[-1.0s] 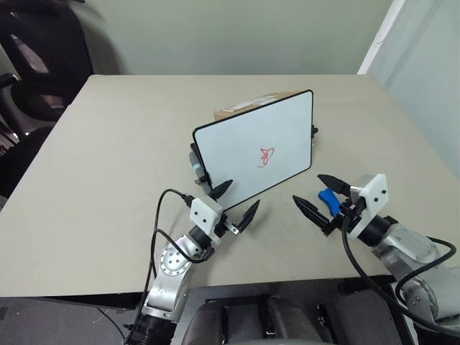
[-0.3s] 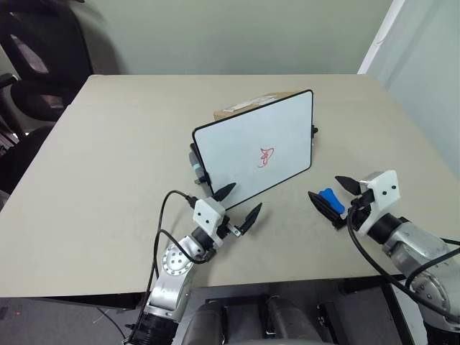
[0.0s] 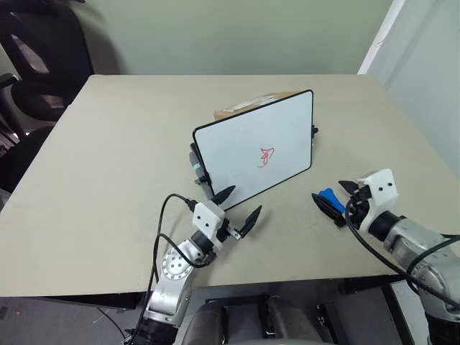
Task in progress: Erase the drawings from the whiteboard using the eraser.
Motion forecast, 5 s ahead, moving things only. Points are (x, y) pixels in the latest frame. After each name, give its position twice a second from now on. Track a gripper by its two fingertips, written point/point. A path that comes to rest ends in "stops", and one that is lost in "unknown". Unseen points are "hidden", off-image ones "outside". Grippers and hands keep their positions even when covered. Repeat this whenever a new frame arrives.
blue whiteboard eraser: (331, 202) (331, 202) (328, 197) (292, 153) (267, 157) (265, 177) (273, 158) (268, 174) (271, 156) (281, 164) (284, 150)
left gripper: (236, 185)/(262, 205) (234, 185)/(261, 205) (231, 185)/(259, 205) (231, 185)/(258, 204) (226, 183)/(255, 202) (226, 183)/(254, 202) (224, 181)/(253, 200) (224, 181)/(252, 199) (224, 180)/(253, 199) (224, 180)/(253, 198) (228, 179)/(256, 197)
right gripper: (311, 193)/(339, 181) (317, 208)/(341, 196) (324, 202)/(336, 196) (287, 158)/(300, 153) (262, 163)/(274, 158) (262, 182)/(272, 176) (268, 163)/(280, 158) (264, 180)/(275, 174) (267, 162)/(278, 156) (277, 170)/(287, 163) (279, 155)/(291, 149)

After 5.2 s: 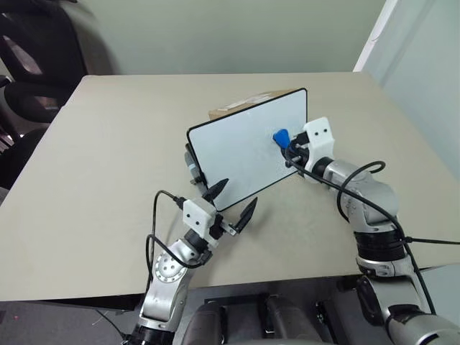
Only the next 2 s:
blue whiteboard eraser: (285, 144) (280, 154) (278, 149) (290, 166) (316, 183)
right gripper: (280, 149)/(292, 143) (276, 159)/(287, 152) (274, 155)/(285, 148) (286, 172)/(297, 164) (309, 189)/(321, 180)

